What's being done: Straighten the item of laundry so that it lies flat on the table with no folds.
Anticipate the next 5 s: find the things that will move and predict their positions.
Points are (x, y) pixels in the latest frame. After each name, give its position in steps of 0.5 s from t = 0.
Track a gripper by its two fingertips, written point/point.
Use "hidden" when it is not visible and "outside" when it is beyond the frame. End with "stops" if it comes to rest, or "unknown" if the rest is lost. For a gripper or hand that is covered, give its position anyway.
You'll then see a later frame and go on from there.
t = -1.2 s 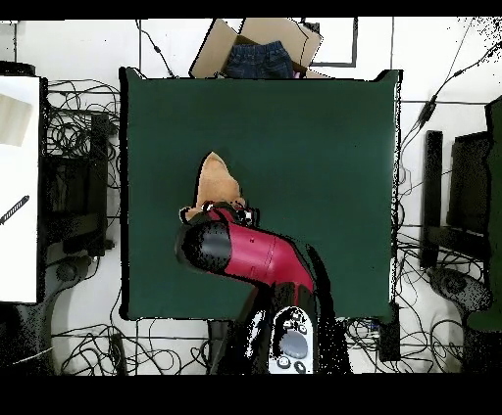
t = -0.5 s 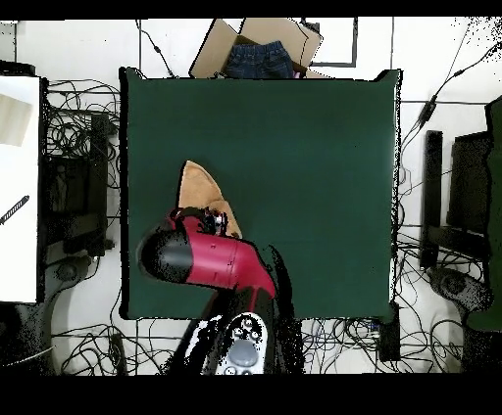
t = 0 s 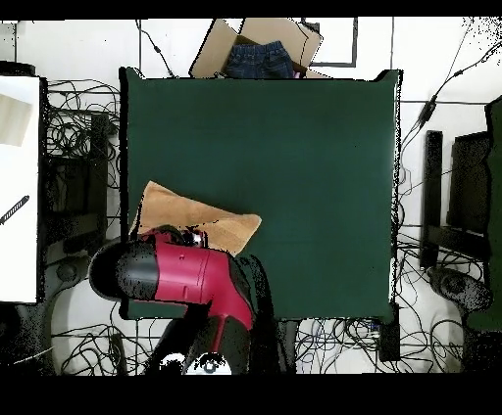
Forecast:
tan towel: (191, 228) (191, 234) (219, 228) (227, 229) (222, 228) (227, 208) (232, 187) (230, 173) (234, 160) (234, 150) (233, 149)
gripper: (192, 231)/(193, 231) (202, 228)/(203, 228) (230, 219)/(230, 219) (236, 224)/(237, 224) (245, 225)/(245, 225) (261, 198)/(262, 199) (259, 166)/(260, 166) (252, 151)/(252, 151) (253, 141)/(254, 141) (248, 131)/(249, 131) (248, 125)/(248, 125)

